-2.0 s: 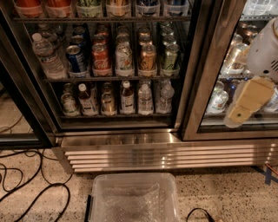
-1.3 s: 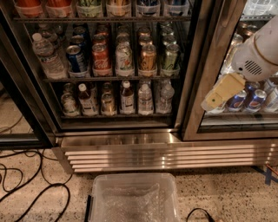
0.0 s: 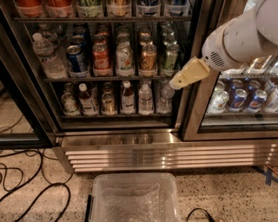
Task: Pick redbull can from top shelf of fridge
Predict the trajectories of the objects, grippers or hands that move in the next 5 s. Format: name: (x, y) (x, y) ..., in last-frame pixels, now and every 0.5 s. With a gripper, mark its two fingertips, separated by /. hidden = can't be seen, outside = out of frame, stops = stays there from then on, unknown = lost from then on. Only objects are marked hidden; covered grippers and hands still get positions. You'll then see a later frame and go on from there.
robot gripper with yellow fingers: (172, 85)/(210, 49) (169, 82)/(207, 46) (155, 71)/(193, 39) (145, 58)/(181, 31) (144, 52)/(181, 28) (144, 48)/(181, 27) (143, 46)/(181, 27) (131, 50)/(173, 32) (132, 46)/(179, 35) (138, 38)/(185, 33) (144, 30)/(192, 30)

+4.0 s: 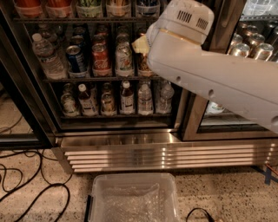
robot gripper with yellow fingers: (132, 46)/(179, 35) (138, 38)/(185, 33) (144, 30)/(192, 30) (149, 23)/(196, 26) (152, 18)/(196, 23) (151, 13)/(194, 21) (148, 7)/(191, 15) (148, 3)/(191, 10) (152, 2)/(194, 9) (156, 2)/(194, 7) (159, 1)/(194, 5)

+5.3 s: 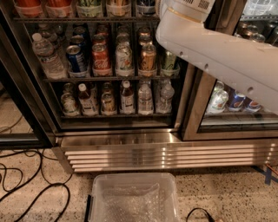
robot gripper with yellow fingers: (161, 1)/(194, 5) (162, 1)/(193, 4) (164, 1)/(192, 3) (168, 1)/(188, 3) (169, 1)/(187, 3) (169, 1)/(187, 3) (169, 1)/(187, 3) (169, 1)/(187, 3) outside outside outside

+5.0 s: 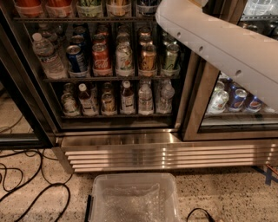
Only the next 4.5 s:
blue and silver Red Bull can: hidden hidden hidden hidden (180, 2) (180, 5) (179, 11) (180, 17) (174, 33) (169, 45)
robot gripper with yellow fingers: outside outside outside outside outside outside (169, 4)/(189, 8) (169, 10)/(190, 14) (163, 26)/(185, 31) (158, 37)/(180, 44)

